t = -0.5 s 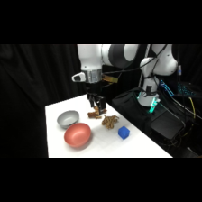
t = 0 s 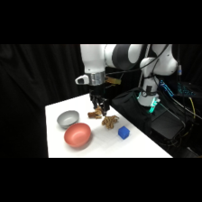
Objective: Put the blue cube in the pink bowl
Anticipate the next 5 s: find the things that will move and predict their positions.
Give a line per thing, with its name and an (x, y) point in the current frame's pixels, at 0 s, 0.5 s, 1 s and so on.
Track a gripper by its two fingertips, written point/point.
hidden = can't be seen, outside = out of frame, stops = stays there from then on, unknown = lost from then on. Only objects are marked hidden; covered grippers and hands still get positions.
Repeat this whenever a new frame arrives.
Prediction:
blue cube: (124, 133) (124, 133) (124, 133) (124, 133) (124, 133) (124, 133) (124, 133) (124, 132) (124, 128) (122, 120) (113, 112)
black robot gripper: (96, 109)/(104, 116) (106, 113)/(116, 121) (117, 117)/(127, 126) (120, 121)/(130, 130) (120, 125)/(130, 134) (121, 128)/(129, 136) (122, 131)/(128, 137) (122, 130)/(128, 135) (121, 125)/(127, 131) (119, 118)/(125, 123) (111, 110)/(117, 116)

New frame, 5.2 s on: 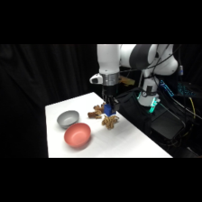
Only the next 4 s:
blue cube: (110, 110) (98, 110) (87, 111) (78, 114) (77, 123) (78, 131) (81, 135) stops
black robot gripper: (108, 107)/(113, 113) (96, 107)/(101, 113) (85, 108)/(89, 114) (77, 112)/(80, 118) (76, 120)/(78, 126) (76, 128)/(78, 134) (77, 127)/(79, 135) (74, 117)/(77, 126) (73, 104)/(77, 112)

